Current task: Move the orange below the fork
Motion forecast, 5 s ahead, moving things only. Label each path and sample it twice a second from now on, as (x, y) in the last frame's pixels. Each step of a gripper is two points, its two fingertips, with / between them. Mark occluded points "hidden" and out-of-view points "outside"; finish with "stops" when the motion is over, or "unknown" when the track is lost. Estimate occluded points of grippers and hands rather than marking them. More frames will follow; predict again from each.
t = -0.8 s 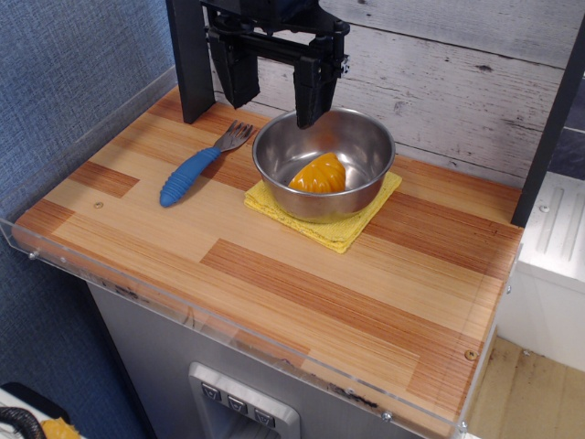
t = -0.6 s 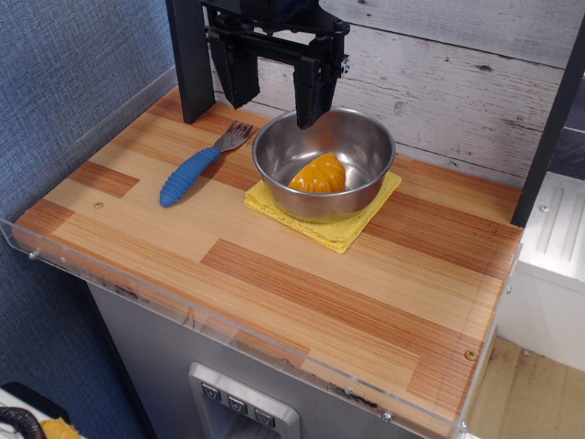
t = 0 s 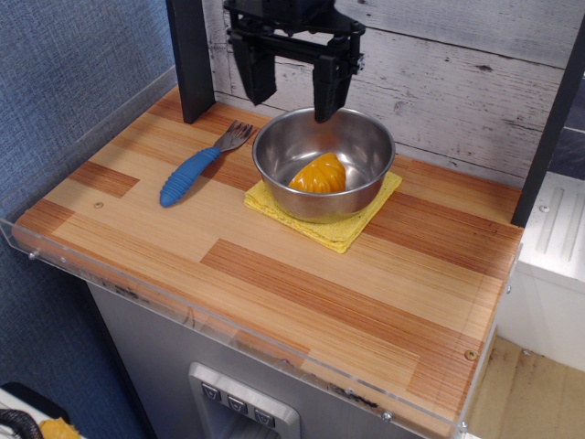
orange plastic toy fruit half: (318, 177) (318, 177) (318, 177) (318, 177) (319, 175) (271, 132) (156, 128) (69, 152) (65, 174) (75, 192) (105, 196)
black robot gripper: (262, 100)/(326, 117) (264, 109)/(325, 127) (283, 146)/(342, 165) (290, 182)/(343, 198) (303, 178)/(343, 194) (253, 134)/(298, 149) (139, 131)/(189, 146) (53, 153)/(105, 170) (51, 174)/(99, 190) (63, 193)/(108, 209) (92, 197)/(135, 213)

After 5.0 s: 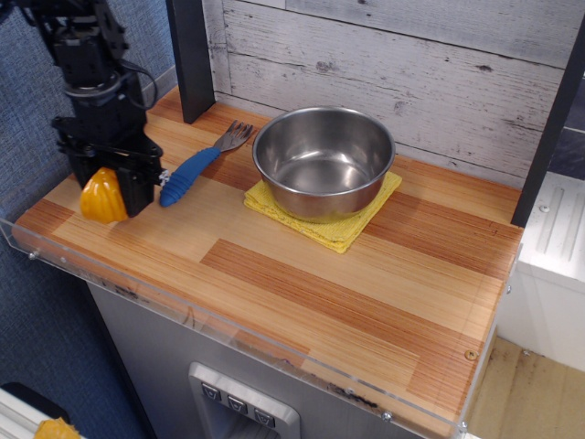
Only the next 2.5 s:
orange plastic toy fruit half: (105, 196) (114, 201) (123, 206) stops
black robot gripper: (92, 197)/(135, 213) (79, 169)/(129, 185) (66, 142)/(122, 157) (53, 97)/(116, 111) (100, 99)/(161, 114) (143, 110)/(202, 126)

